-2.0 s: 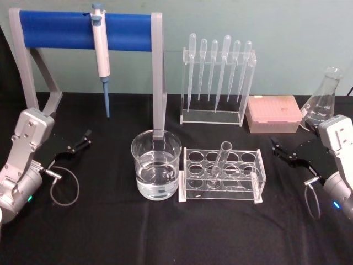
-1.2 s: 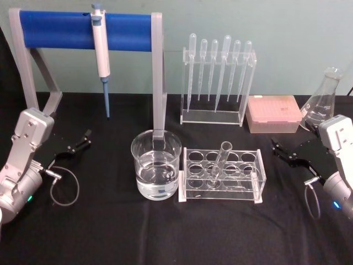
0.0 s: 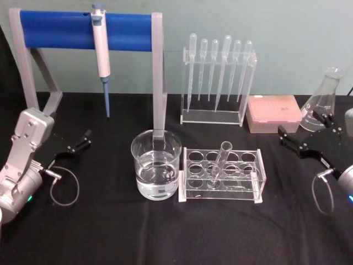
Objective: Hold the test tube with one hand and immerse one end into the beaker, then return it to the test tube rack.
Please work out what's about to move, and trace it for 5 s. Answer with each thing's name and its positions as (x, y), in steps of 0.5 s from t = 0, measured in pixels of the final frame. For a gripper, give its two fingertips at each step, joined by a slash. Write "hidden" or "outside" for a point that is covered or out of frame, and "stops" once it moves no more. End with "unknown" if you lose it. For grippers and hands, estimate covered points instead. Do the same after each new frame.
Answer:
glass test tube: (220, 163) (220, 163) (220, 163) (220, 163) (220, 163) (220, 163) (220, 163) (220, 163) (223, 144) (221, 121) (224, 108)
robot's right gripper: (281, 131)/(314, 115) (280, 152)/(310, 130) (253, 197)/(271, 163) (223, 190)/(238, 155) (211, 177)/(227, 144) (210, 174)/(226, 143) (213, 167)/(222, 150) (217, 162)/(221, 154) (218, 143)/(222, 136) (217, 113)/(221, 105) (221, 99)/(225, 92)

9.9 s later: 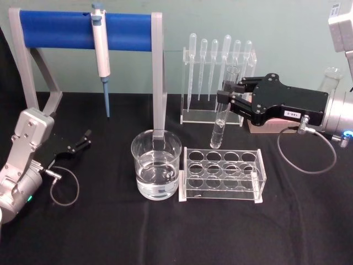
glass test tube: (224, 107) (224, 107) (224, 107) (205, 101) (187, 101) (171, 123) (161, 141) (161, 153) stops
robot's right gripper: (221, 98)/(225, 91) (221, 98)/(225, 91) (221, 99)/(225, 91) (216, 96)/(220, 88) (176, 90)/(180, 81) (155, 112)/(159, 104) (156, 134)/(161, 127) (155, 149)/(159, 141) stops

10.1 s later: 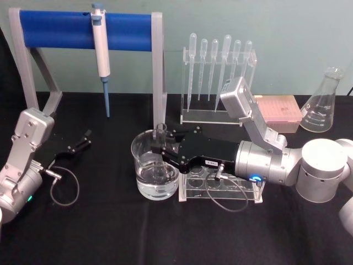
glass test tube: (161, 154) (161, 154) (161, 154) (160, 154) (160, 151) (159, 148) (159, 131) (171, 106) (197, 114) (226, 131) (226, 135)
robot's right gripper: (155, 149)/(159, 142) (155, 149)/(159, 142) (155, 149)/(159, 142) (155, 149)/(159, 142) (155, 149)/(159, 142) (154, 146)/(158, 138) (153, 124)/(157, 116) (163, 100)/(168, 91) (200, 102)/(204, 93) (223, 125)/(227, 116) (222, 130)/(226, 121)

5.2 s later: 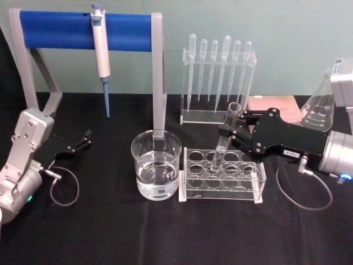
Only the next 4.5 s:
glass test tube: (226, 136) (224, 141) (222, 147) (220, 151) (219, 154) (219, 154) (219, 156) (219, 161) (218, 163) (218, 165)
robot's right gripper: (222, 131)/(226, 122) (221, 135)/(225, 127) (218, 141)/(222, 133) (216, 149)/(220, 141) (215, 152)/(219, 145) (214, 153)/(218, 146) (214, 153)/(218, 145) (209, 159)/(221, 138) (211, 144)/(230, 112) (239, 110)/(267, 88)

